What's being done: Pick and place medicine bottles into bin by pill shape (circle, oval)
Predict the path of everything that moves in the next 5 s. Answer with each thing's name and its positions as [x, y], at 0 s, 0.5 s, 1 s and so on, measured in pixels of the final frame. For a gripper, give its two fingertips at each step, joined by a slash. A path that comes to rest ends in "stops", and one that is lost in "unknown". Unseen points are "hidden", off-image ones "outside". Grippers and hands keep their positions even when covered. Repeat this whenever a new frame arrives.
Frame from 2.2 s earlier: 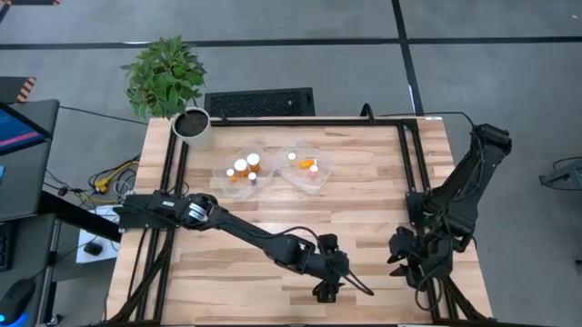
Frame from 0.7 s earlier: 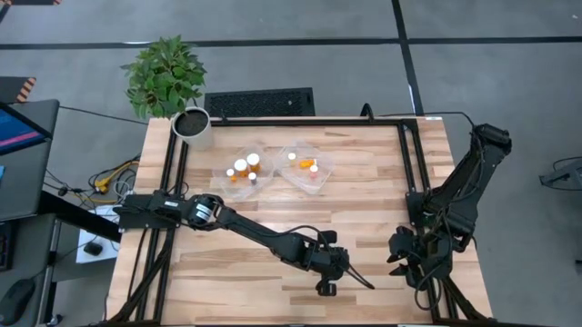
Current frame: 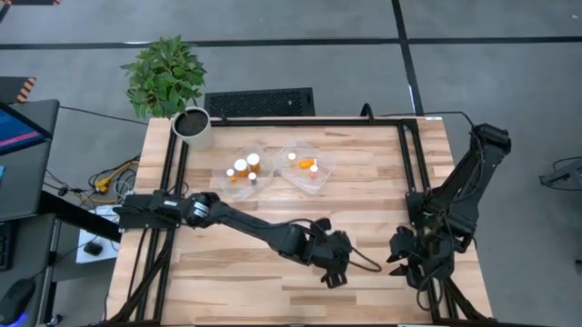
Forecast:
robot's left gripper: [342, 249]/[344, 255] [329, 203]/[332, 209] [314, 157]/[317, 162] [305, 156]/[309, 161] [296, 154]/[300, 158] [300, 165]/[304, 169] [298, 165]/[301, 169] [298, 169]/[301, 174] [298, 167]/[304, 175] [301, 163]/[308, 172] [308, 160]/[314, 170]
robot's right gripper: [390, 275]/[389, 263] [387, 271]/[385, 259] [379, 262]/[379, 250] [377, 256]/[378, 245] [376, 257]/[378, 245] [376, 254]/[378, 244] [376, 255]/[378, 244] [376, 255]/[378, 245] [376, 255]/[378, 245] [376, 256]/[378, 245] [376, 237]/[376, 226]

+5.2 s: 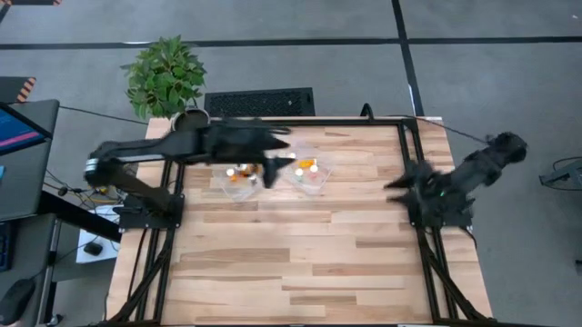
robot's left gripper: [291, 146]/[296, 158] [240, 157]/[243, 167] [230, 171]/[232, 179] [230, 179]/[232, 184] [231, 181]/[233, 186] [230, 183]/[229, 191] stops
robot's right gripper: [385, 201]/[383, 190] [399, 169]/[398, 160] [371, 184]/[371, 177] [363, 192]/[363, 185] [361, 196]/[362, 188] [364, 204]/[362, 192] stops

